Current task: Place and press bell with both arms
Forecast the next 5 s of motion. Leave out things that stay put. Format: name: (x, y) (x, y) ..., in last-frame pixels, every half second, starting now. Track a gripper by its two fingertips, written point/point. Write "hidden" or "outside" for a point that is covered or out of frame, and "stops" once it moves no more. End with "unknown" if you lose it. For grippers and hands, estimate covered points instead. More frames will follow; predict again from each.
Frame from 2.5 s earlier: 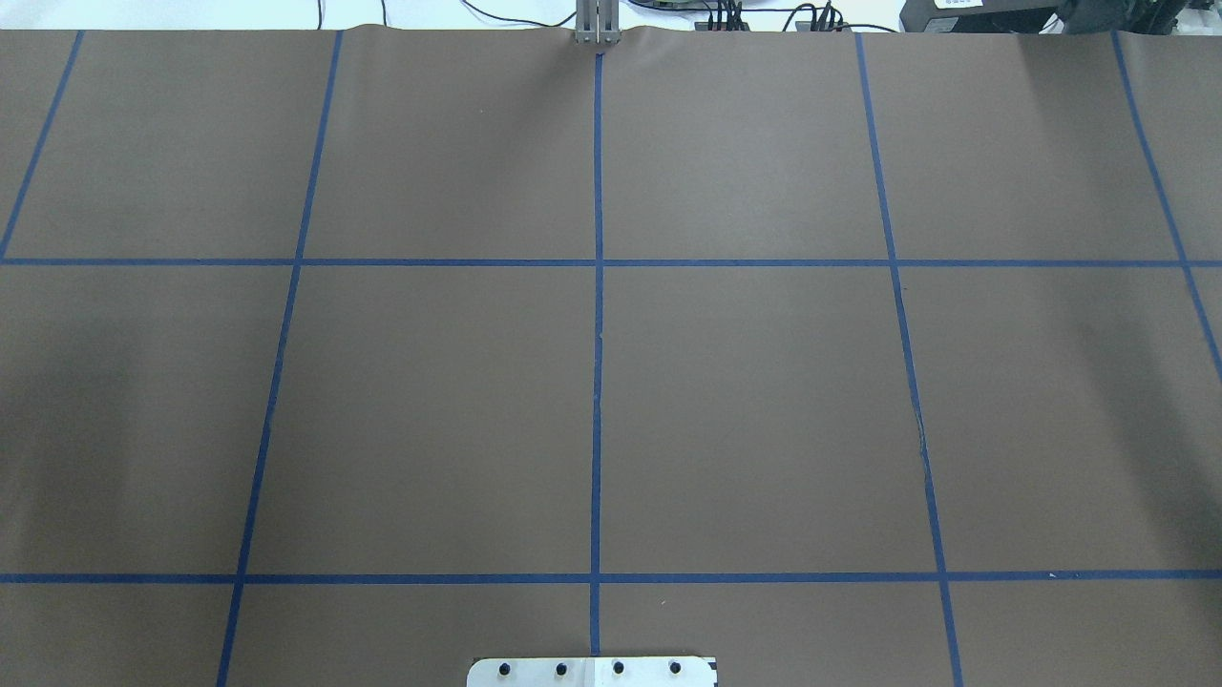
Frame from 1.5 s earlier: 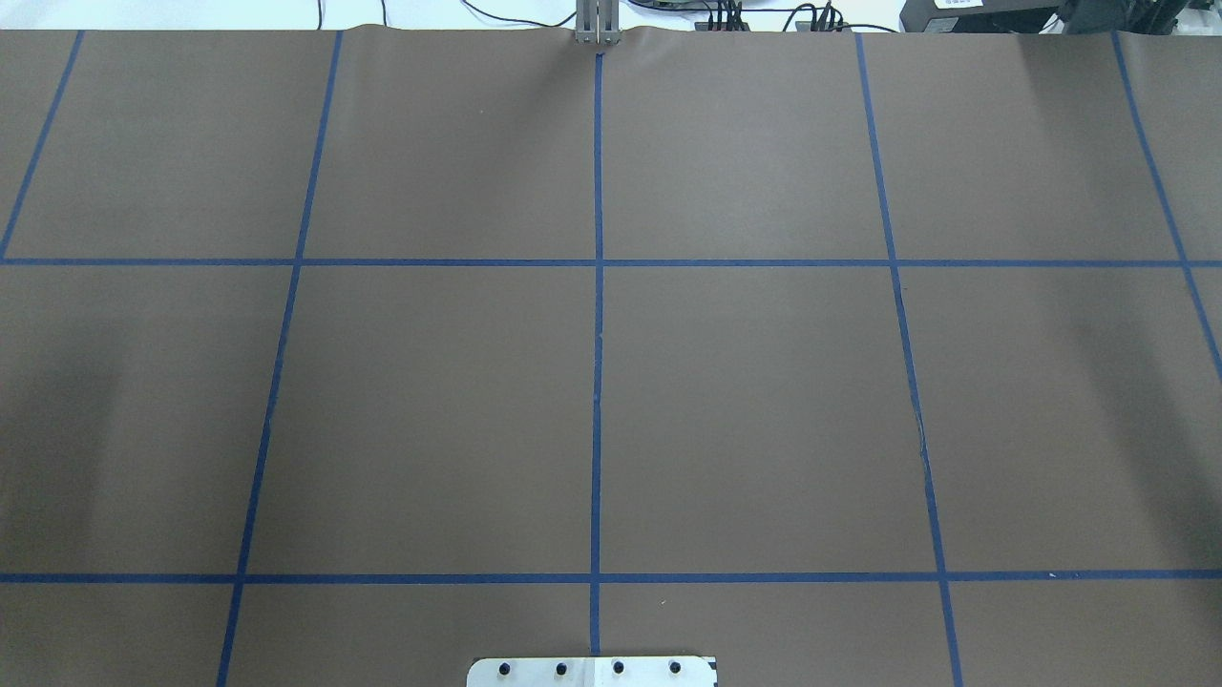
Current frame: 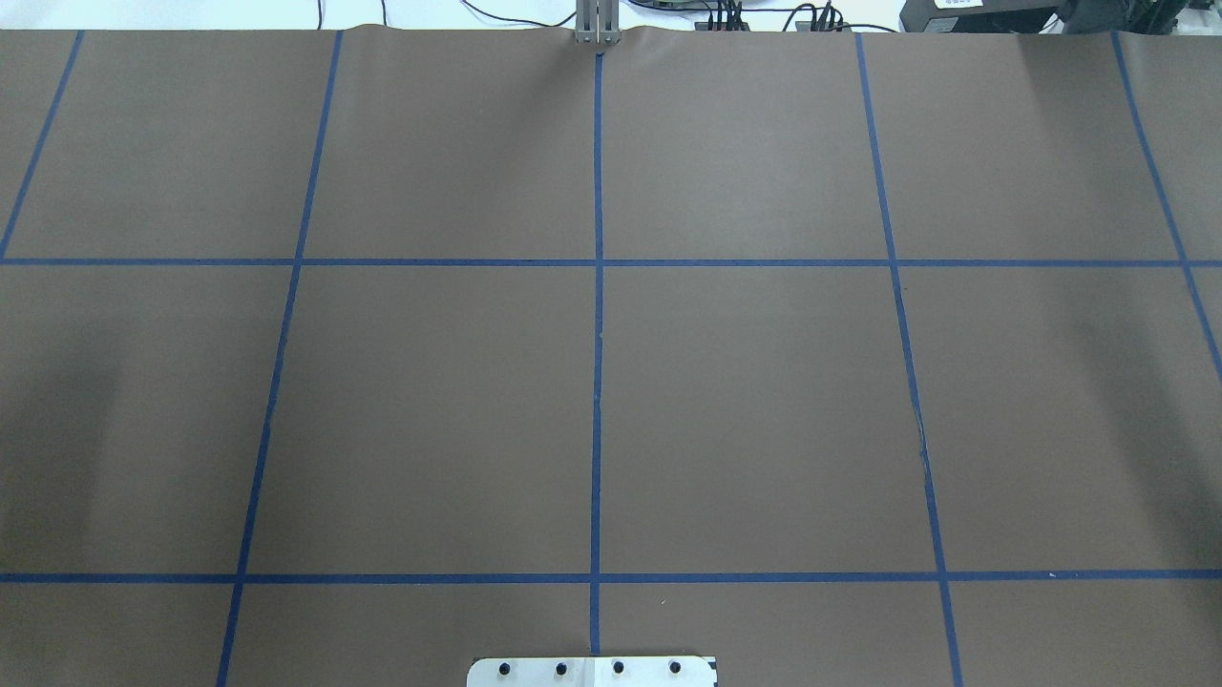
light blue call bell: hidden hidden hidden hidden hidden (40, 376) (128, 326) (392, 256) (526, 260) (562, 280) (582, 298)
robot's left gripper: outside outside outside outside outside (9, 391)/(57, 404) (182, 276)/(235, 281) (369, 255)/(423, 255) (500, 260)/(550, 256) (546, 285)/(594, 278) (560, 301)/(607, 295)

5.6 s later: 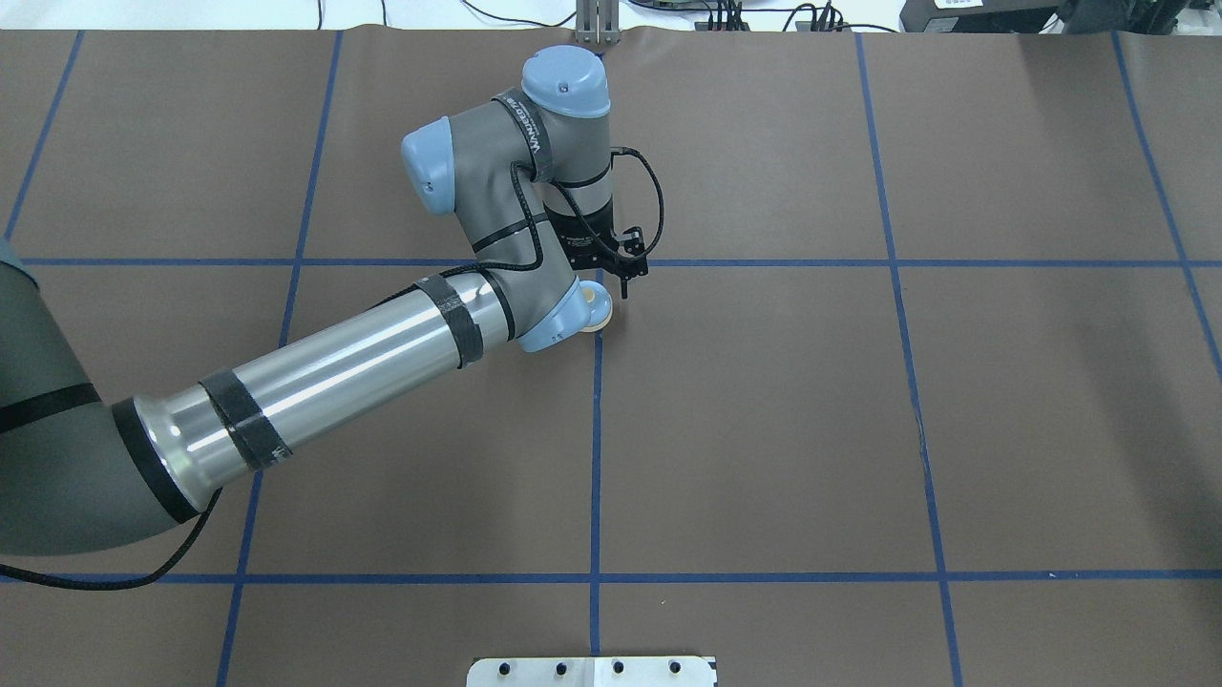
robot's left gripper: (558, 291)/(623, 285) (546, 235)/(615, 225) (413, 150)/(488, 141) (196, 147)/(279, 155) outside/(34, 181) outside outside outside stops
robot's right gripper: outside outside outside (1209, 210)/outside (1025, 191)/(1093, 182) (852, 175)/(928, 170) (726, 198)/(807, 191) (611, 226)/(690, 219) (574, 252)/(617, 248) (593, 277)/(593, 277) (588, 296)/(588, 296)

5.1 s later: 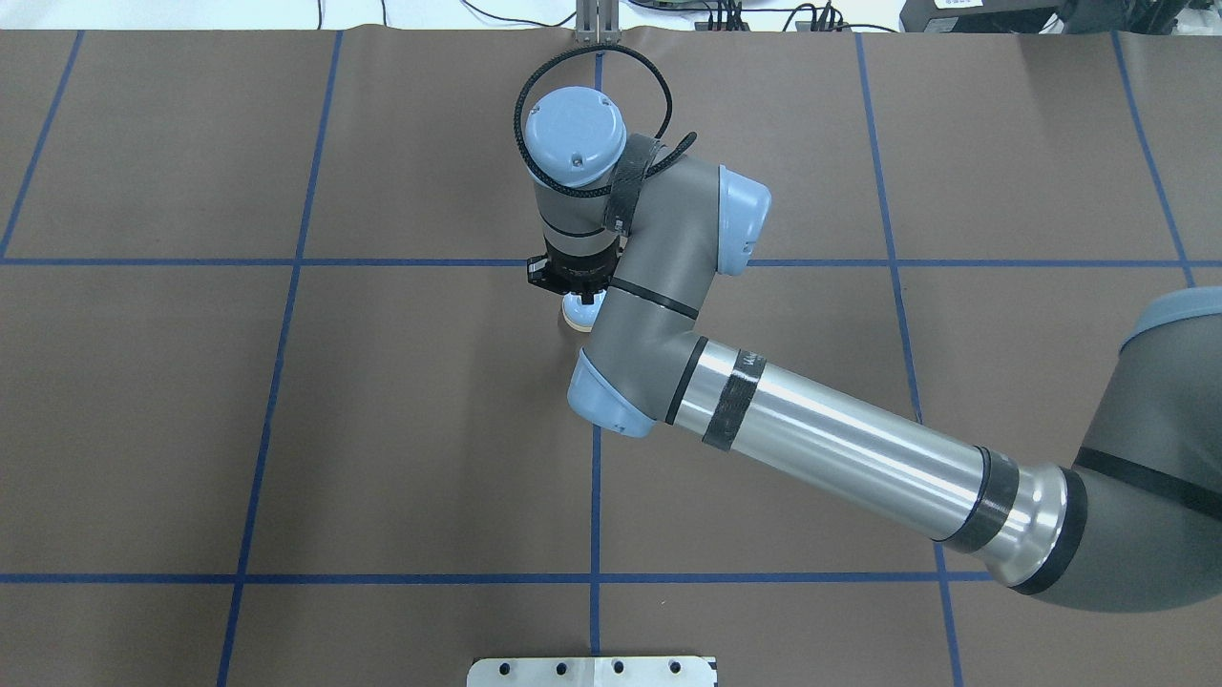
robot's right gripper: (587, 297)/(587, 297) (585, 300)/(585, 300) (582, 300)/(582, 300) (569, 277)/(569, 277) (591, 222)/(634, 222) (755, 154)/(830, 150) (1029, 141)/(1100, 126) outside outside stops

